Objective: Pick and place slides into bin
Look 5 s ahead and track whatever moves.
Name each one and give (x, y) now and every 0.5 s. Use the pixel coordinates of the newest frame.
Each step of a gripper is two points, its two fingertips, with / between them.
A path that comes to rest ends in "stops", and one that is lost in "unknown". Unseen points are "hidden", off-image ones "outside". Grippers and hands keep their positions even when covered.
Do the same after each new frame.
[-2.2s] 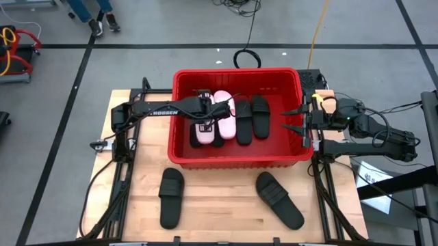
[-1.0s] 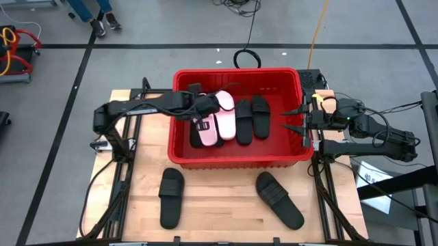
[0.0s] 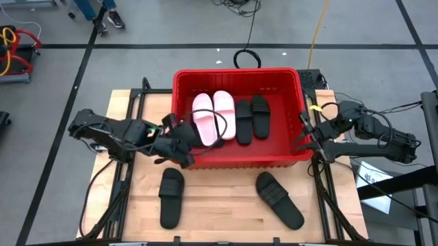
robot's left gripper: (194, 134)/(196, 140) (178, 162)/(182, 167) (169, 185)/(173, 189) (165, 208)/(169, 211) (172, 212)/(176, 215) (177, 207)/(182, 211) (183, 203)/(187, 207) (179, 201)/(183, 205) (180, 192)/(185, 195) (180, 185)/(185, 188) (175, 203)/(179, 206)
robot's right gripper: (293, 149)/(291, 145) (303, 150)/(303, 150) (303, 150)/(303, 150) (301, 144)/(301, 144) (302, 141)/(302, 141) (301, 138)/(301, 138) (300, 137)/(300, 137) (300, 135)/(300, 135) stops

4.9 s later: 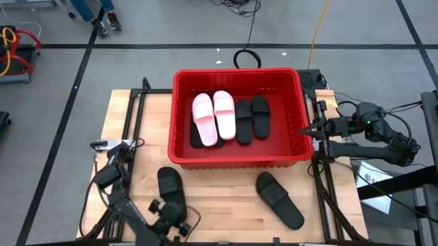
black slide sandal: (172, 197) (172, 197) (172, 197) (172, 197) (172, 196) (174, 197) (172, 201) (180, 198) (213, 163) (243, 123) (251, 120)
robot's left gripper: (178, 202)/(182, 206) (168, 198)/(172, 202) (174, 192)/(177, 197) (171, 184)/(174, 188) (170, 181)/(172, 185) (171, 181)/(171, 181) (171, 184)/(171, 184) (177, 184)/(177, 184) (216, 146)/(216, 146) (248, 95)/(248, 95) (262, 96)/(262, 96)
robot's right gripper: (299, 132)/(299, 132) (300, 131)/(300, 131) (299, 131)/(299, 131) (299, 132)/(299, 132) (299, 132)/(299, 132) (299, 132)/(299, 132) (299, 131)/(299, 131) (299, 131)/(299, 131) (299, 131)/(299, 131) (298, 129)/(298, 129) (299, 114)/(299, 114)

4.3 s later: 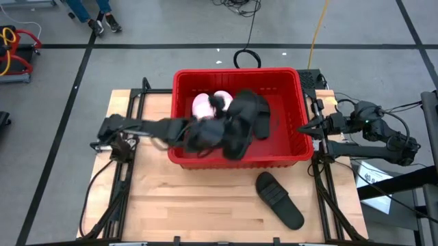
black slide sandal: (240, 124) (248, 121) (256, 118) (260, 115) stops
robot's left gripper: (241, 112)/(241, 112) (259, 92)/(259, 92) (262, 98)/(262, 98) (260, 101)/(260, 101) (259, 101)/(259, 101) (259, 101)/(260, 104) (261, 104)/(262, 108) (261, 103)/(262, 107) (261, 101)/(263, 106) (250, 94)/(252, 100) (233, 110)/(237, 116)
robot's right gripper: (297, 130)/(297, 130) (299, 119)/(299, 119) (299, 113)/(299, 113) (299, 113)/(299, 113) (299, 113)/(299, 113) (299, 113)/(299, 113) (299, 113)/(299, 113) (299, 113)/(299, 113) (299, 113)/(299, 113) (299, 123)/(299, 123) (310, 150)/(310, 150)

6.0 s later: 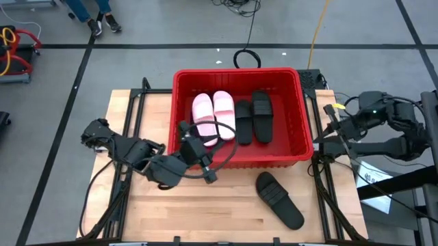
black slide sandal: (280, 200) (280, 200) (280, 200) (280, 200) (280, 200) (280, 200) (280, 200) (278, 202) (276, 205) (274, 214) (268, 196)
robot's left gripper: (220, 135)/(224, 142) (211, 134)/(215, 141) (210, 133)/(213, 140) (210, 141)/(212, 149) (212, 152)/(213, 160) (212, 155)/(213, 163) (212, 155)/(213, 163) (212, 157)/(213, 165) (212, 157)/(213, 165) (213, 160)/(213, 168) (213, 162)/(214, 170)
robot's right gripper: (313, 143)/(313, 143) (299, 156)/(299, 156) (303, 186)/(303, 186) (309, 206)/(309, 206) (295, 207)/(295, 207) (284, 211)/(284, 210) (279, 204)/(276, 200) (272, 198)/(269, 195) (266, 193)/(266, 193) (264, 208)/(264, 208) (255, 200)/(255, 200)

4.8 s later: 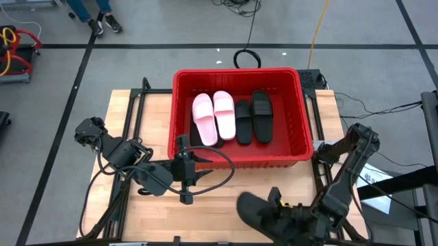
black slide sandal: (270, 220) (264, 161) (256, 110) (253, 112) (250, 113) (247, 114) stops
robot's left gripper: (213, 162)/(213, 170) (212, 158)/(212, 166) (211, 154)/(212, 162) (211, 151)/(213, 159) (214, 141)/(216, 149) stops
robot's right gripper: (259, 214)/(259, 214) (259, 153)/(259, 153) (254, 98)/(254, 98) (251, 98)/(251, 98) (246, 102)/(246, 102) (247, 97)/(247, 97) (242, 103)/(242, 103) (243, 102)/(244, 102) (243, 104)/(243, 102) (244, 105)/(246, 100) (246, 108)/(249, 103)

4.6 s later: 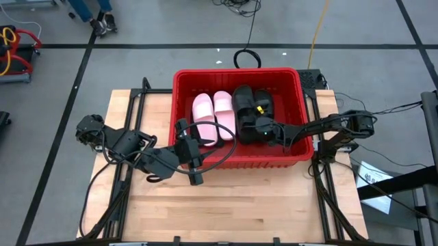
robot's right gripper: (247, 104)/(249, 99) (246, 109)/(249, 103) (247, 105)/(251, 99) (246, 109)/(251, 103) (250, 109)/(255, 103) (248, 116)/(252, 110) (241, 115)/(245, 108) (245, 106)/(246, 105) (253, 103)/(254, 103) (250, 107)/(250, 106) (252, 107)/(256, 102)

